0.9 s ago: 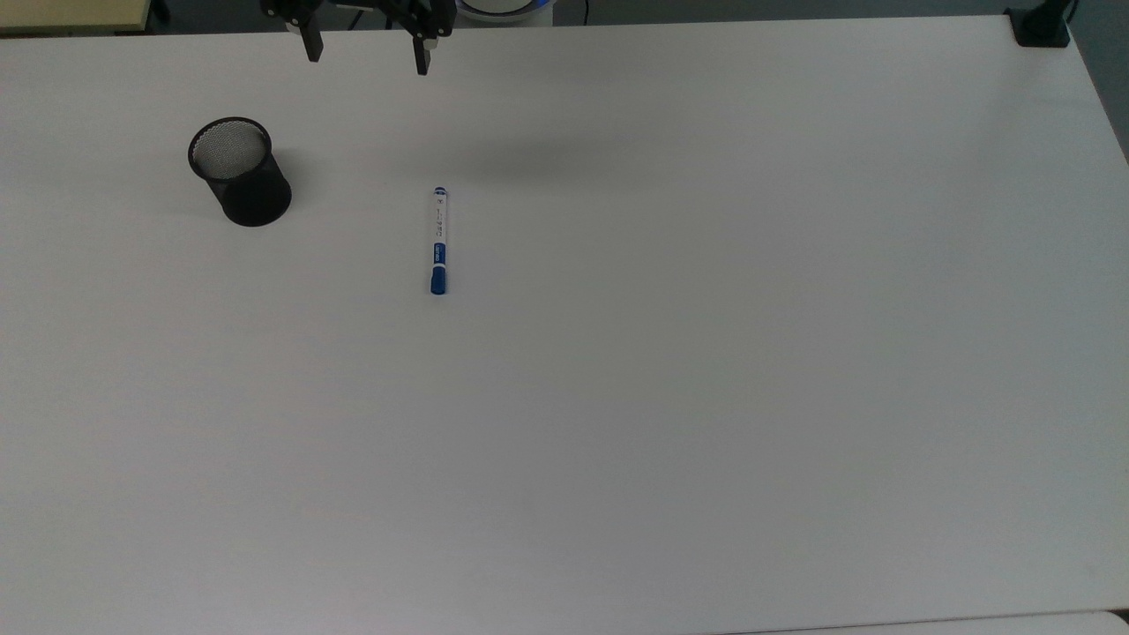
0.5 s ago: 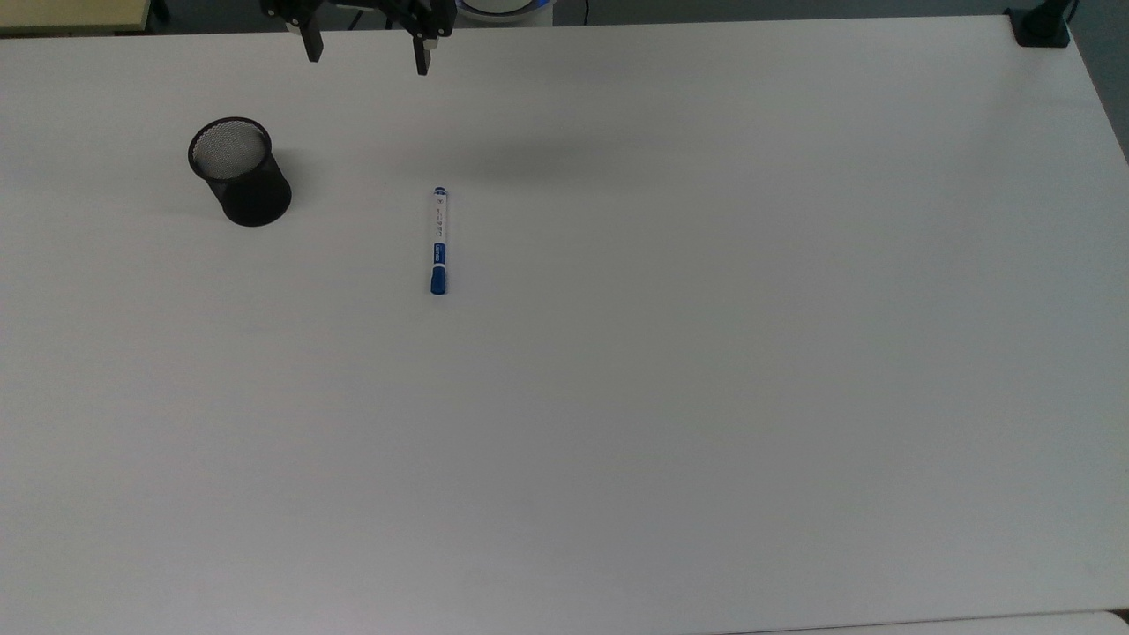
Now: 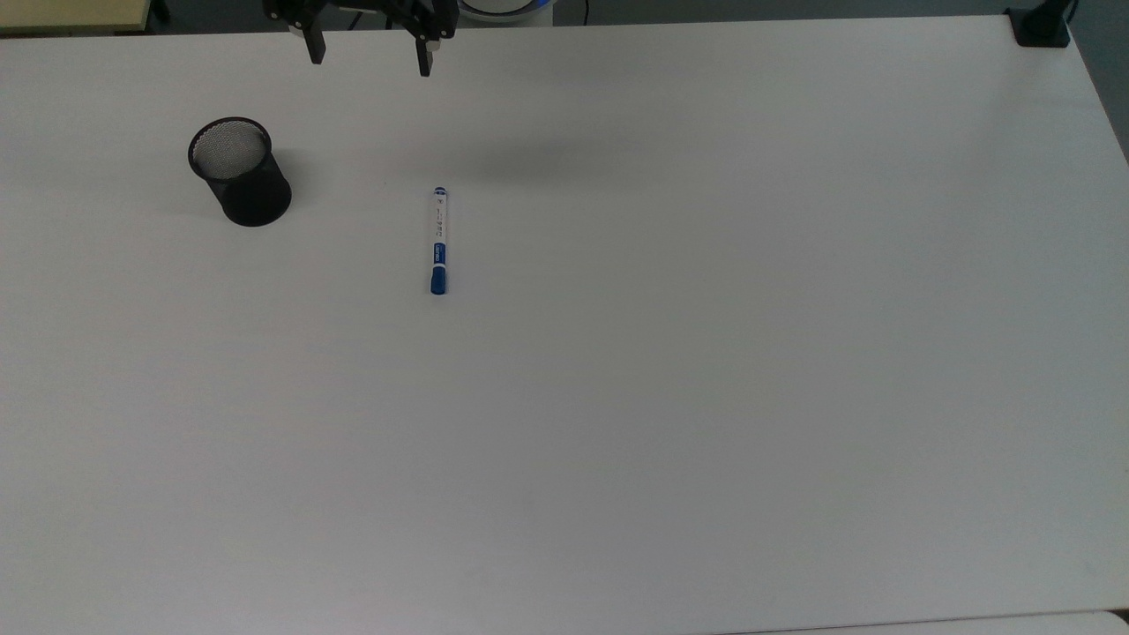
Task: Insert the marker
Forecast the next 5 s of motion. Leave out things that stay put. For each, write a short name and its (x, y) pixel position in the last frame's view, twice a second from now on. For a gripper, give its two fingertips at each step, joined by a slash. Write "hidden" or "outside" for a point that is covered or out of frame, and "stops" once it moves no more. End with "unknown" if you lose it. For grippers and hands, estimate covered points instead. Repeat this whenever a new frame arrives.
blue and white marker: (439, 240) (439, 240) (439, 240) (439, 240) (439, 240) (435, 239) (377, 198) (290, 134) (224, 120) (191, 132) (201, 150)
gripper: (324, 60)/(423, 72) (324, 98)/(421, 98) (351, 189)/(437, 189) (401, 239)/(475, 242) (419, 275)/(477, 280) (439, 283)/(453, 284) (370, 252)/(386, 255) (254, 149)/(271, 154) (193, 144)/(210, 149) (152, 141)/(169, 147) (170, 167)/(186, 173)

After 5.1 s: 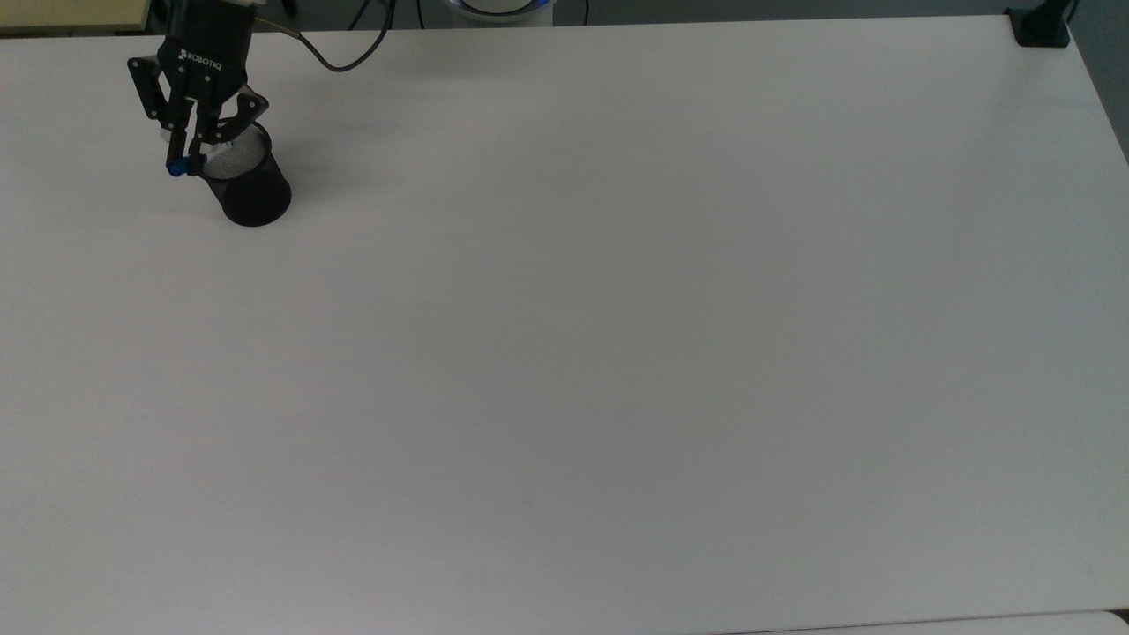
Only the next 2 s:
blue and white marker: (206, 155) (219, 156) (226, 169) stops
gripper: (175, 171)/(191, 177) (188, 174)/(204, 180) (171, 165)/(213, 179) (125, 135)/(203, 166) (137, 83)/(221, 120)

